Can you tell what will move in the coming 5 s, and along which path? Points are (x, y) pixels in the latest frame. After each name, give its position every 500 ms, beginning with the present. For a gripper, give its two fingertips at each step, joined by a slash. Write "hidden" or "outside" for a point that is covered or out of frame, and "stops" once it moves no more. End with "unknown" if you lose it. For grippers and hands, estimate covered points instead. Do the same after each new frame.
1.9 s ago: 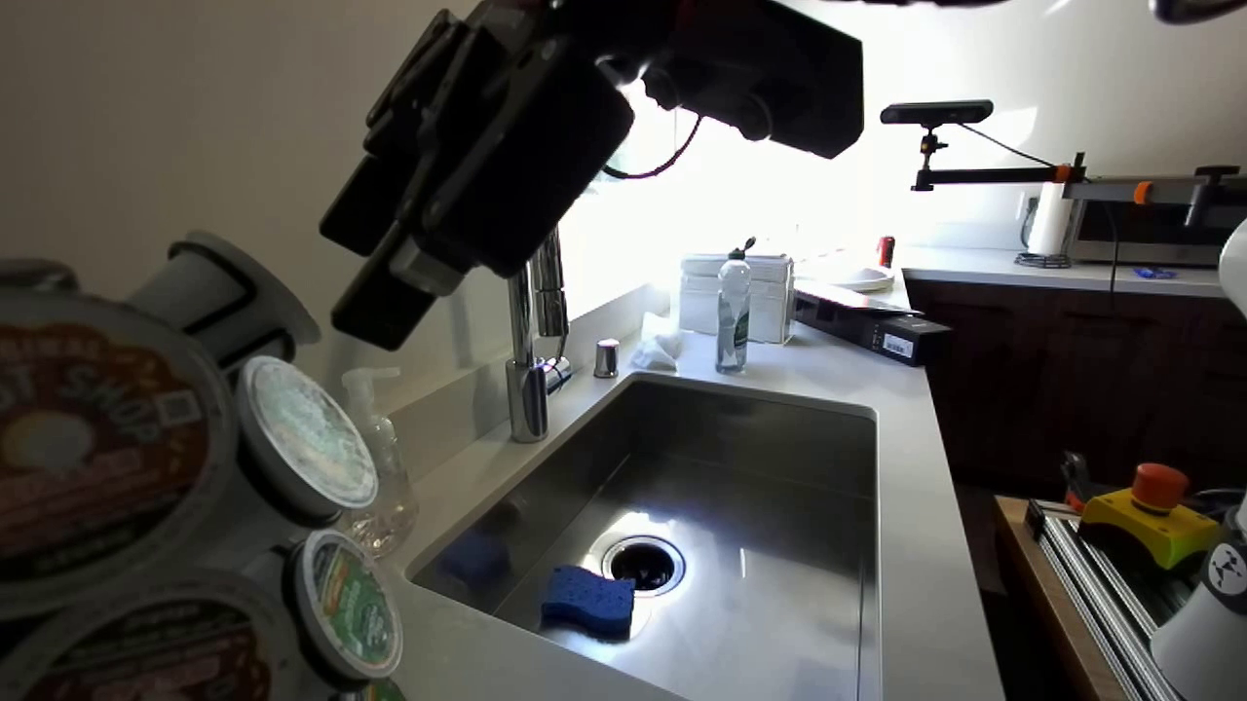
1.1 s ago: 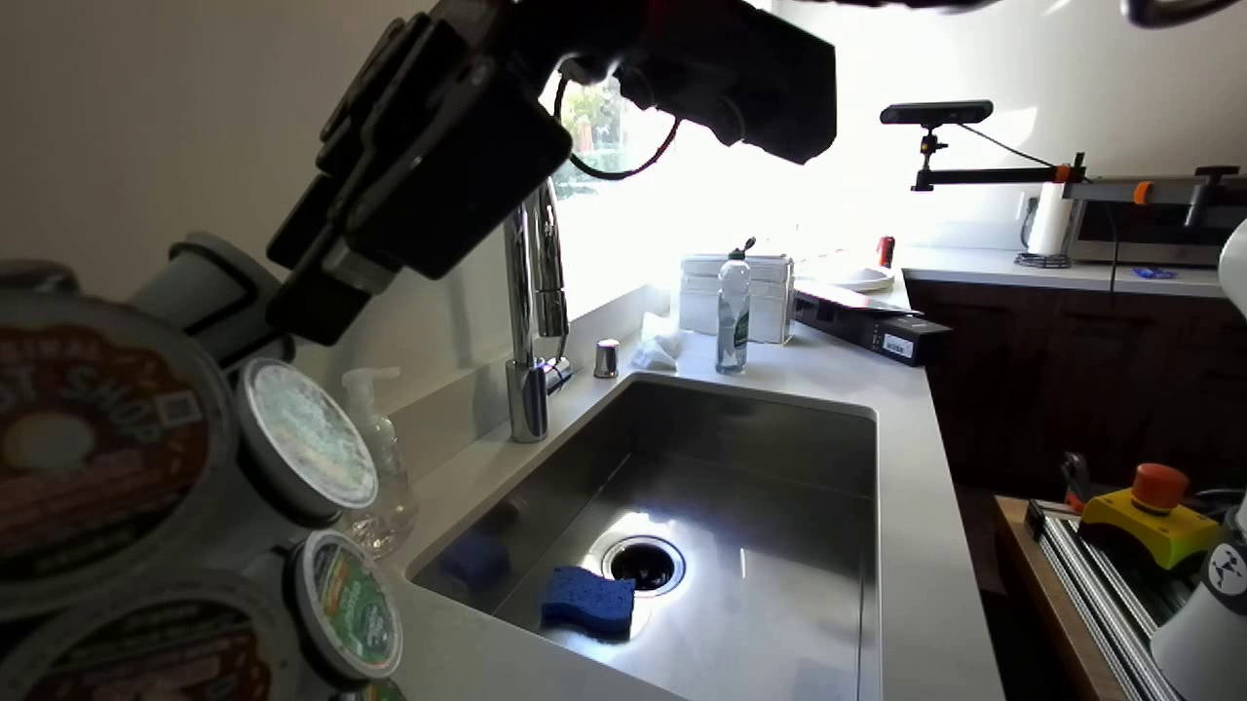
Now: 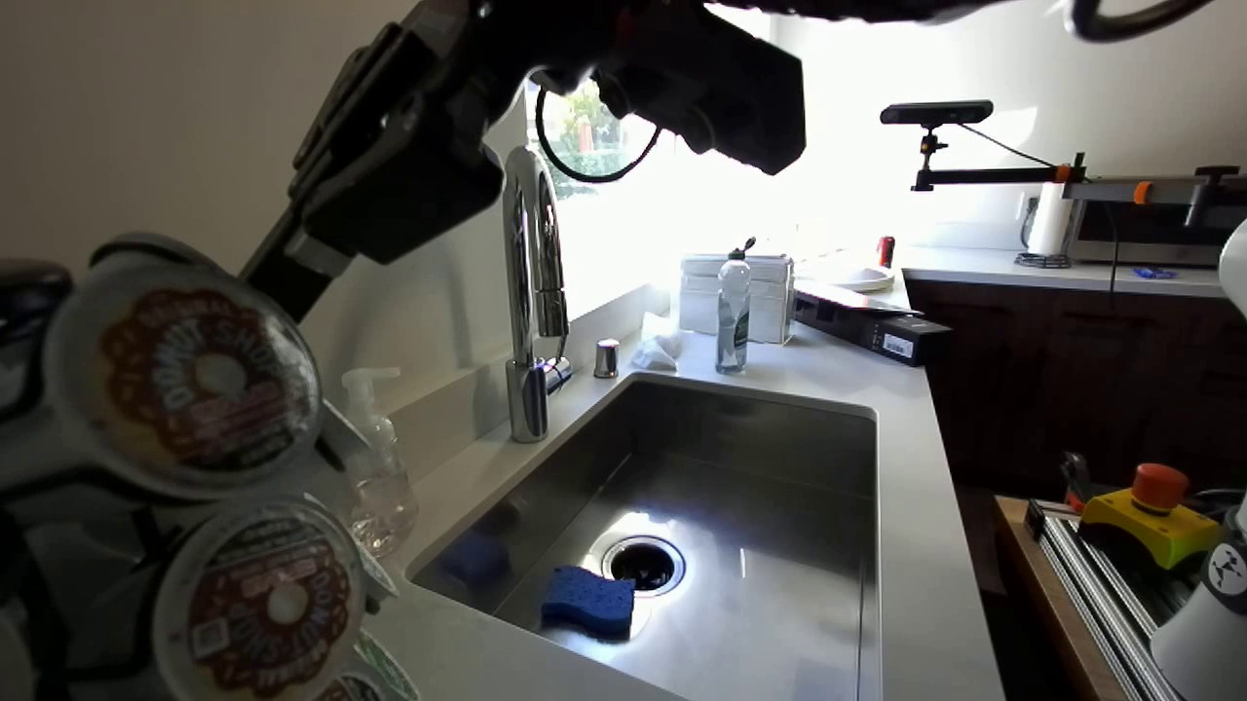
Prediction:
white coffee pod: (156, 300) (162, 289) (167, 279) (175, 257) (183, 223) (203, 169) (280, 111) (395, 75) (501, 83) (607, 90) (708, 104)
gripper: (261, 305)/(261, 307) (259, 290)/(259, 293) (267, 267)/(267, 269) (272, 240)/(272, 242) (279, 207)/(279, 208) (283, 151)/(283, 153) (352, 97)/(351, 99) (452, 62)/(452, 63) (557, 45)/(557, 46) (660, 62)/(659, 63) (740, 91)/(740, 92)

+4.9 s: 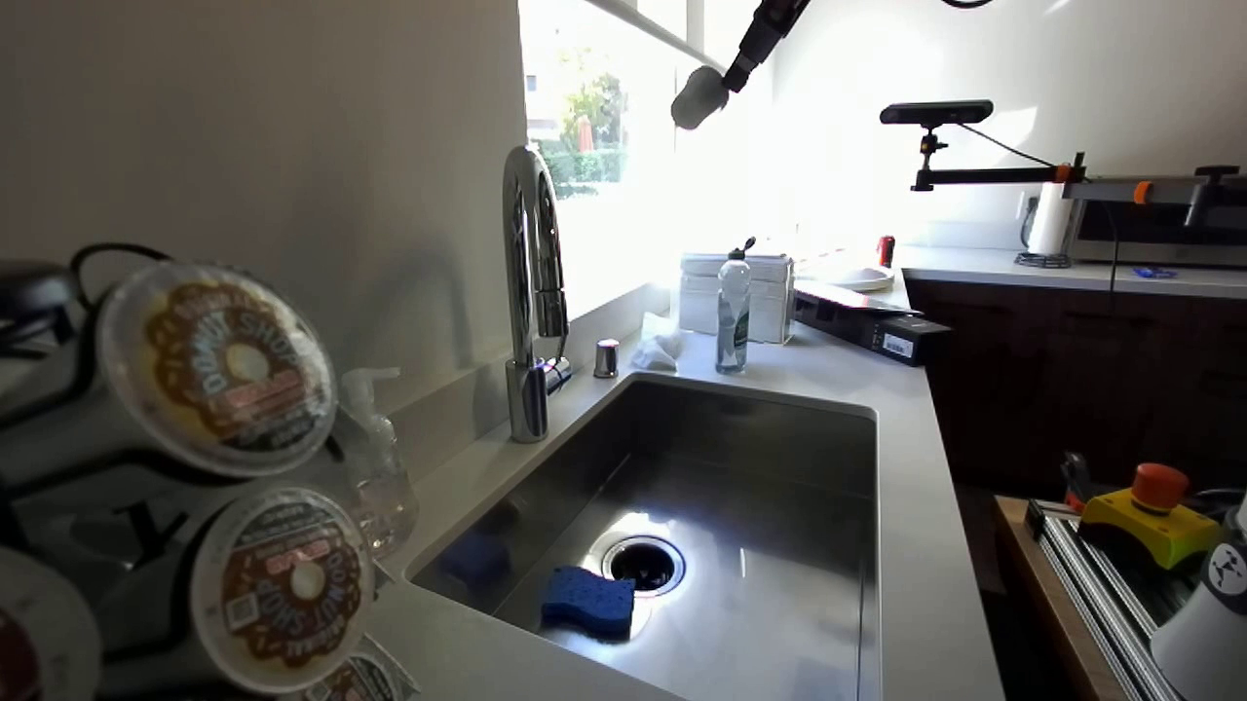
white coffee pod: (699, 97) (764, 144) (824, 177) (850, 197) (850, 199) (860, 192) (865, 210) (867, 234) (869, 250) (870, 265) (869, 276)
gripper: (731, 85)/(731, 86) (788, 130)/(788, 130) (850, 160)/(850, 161) (871, 181)/(871, 182) (871, 182)/(871, 182) (881, 174)/(880, 175) (884, 193)/(883, 194) (884, 216)/(884, 217) (889, 242)/(888, 243) (888, 244)/(888, 245) (884, 258)/(884, 259)

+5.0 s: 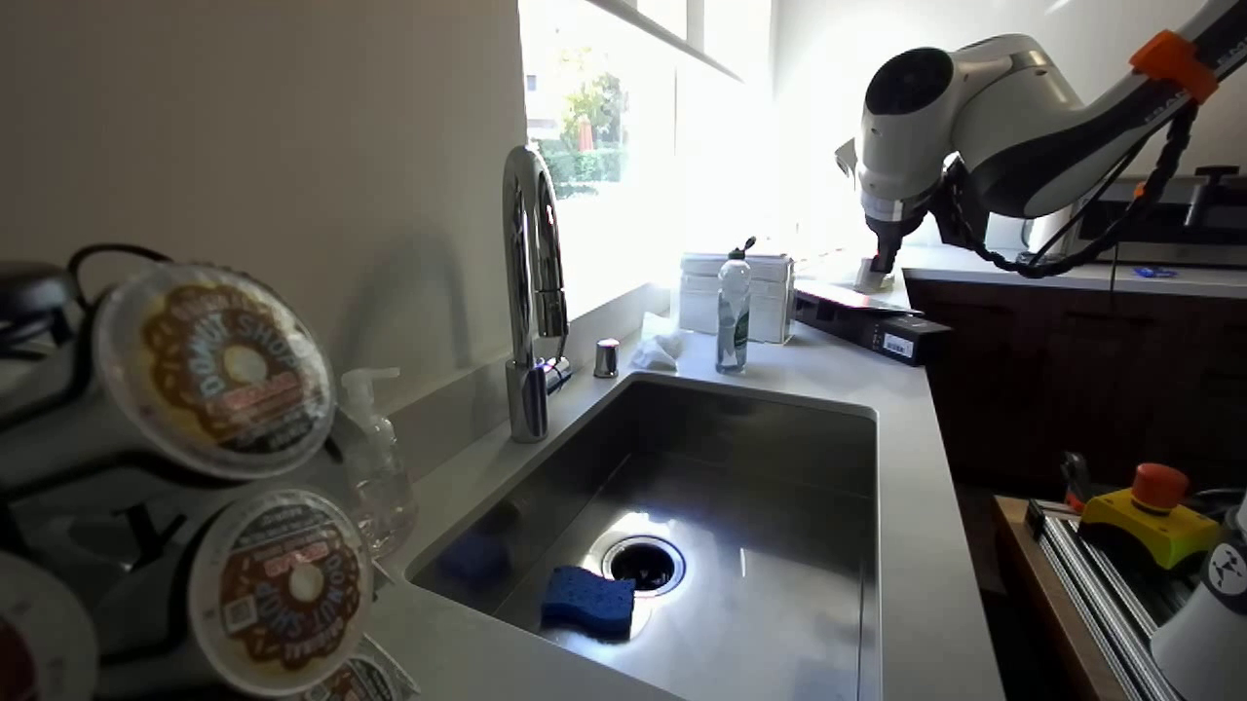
white coffee pod: (869, 276) (856, 293) (845, 309) (839, 326) (838, 329) (838, 337) (838, 349) (838, 360) (835, 366) stops
gripper: (884, 258)/(884, 259) (871, 278)/(871, 279) (858, 294)/(857, 295) (853, 315)/(853, 316) (851, 316)/(851, 317) (852, 328)/(852, 329) (850, 338)/(850, 339) (848, 348)/(848, 349) (843, 356)/(843, 357) (841, 353)/(841, 365) (839, 332)/(836, 374)

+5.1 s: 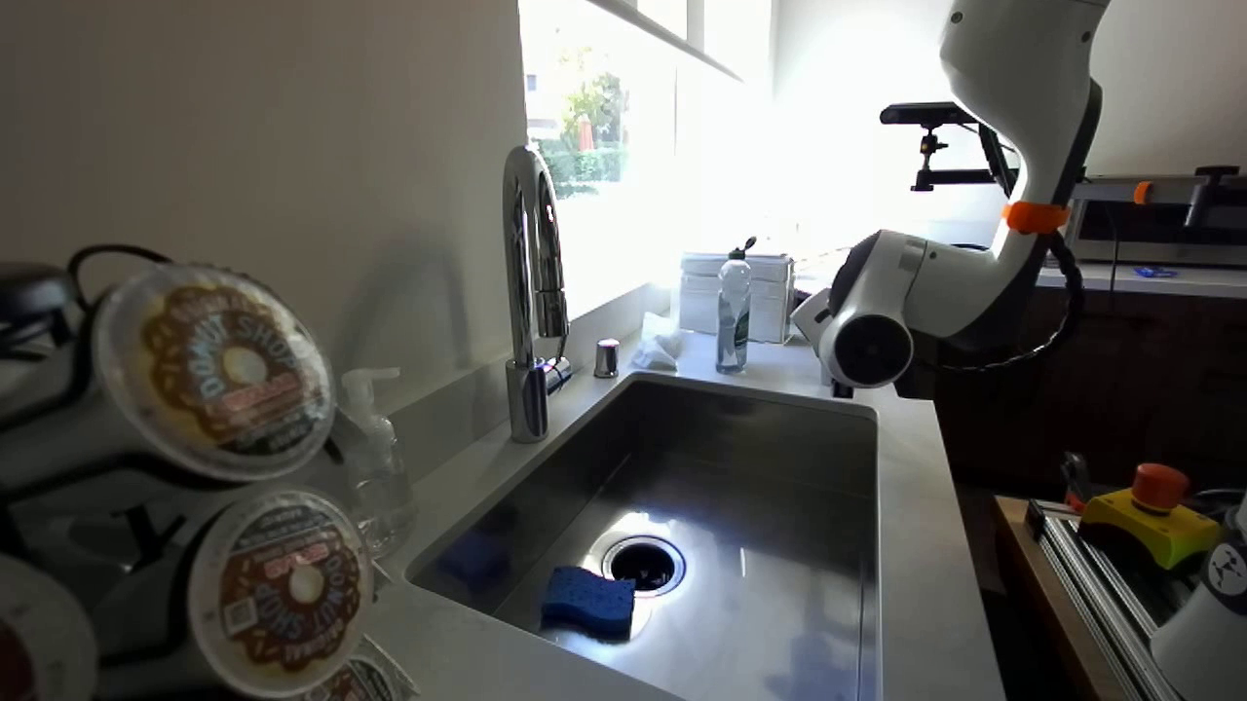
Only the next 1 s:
gripper: (838, 324)/(834, 373) (849, 308)/(833, 358) (867, 291)/(841, 334)

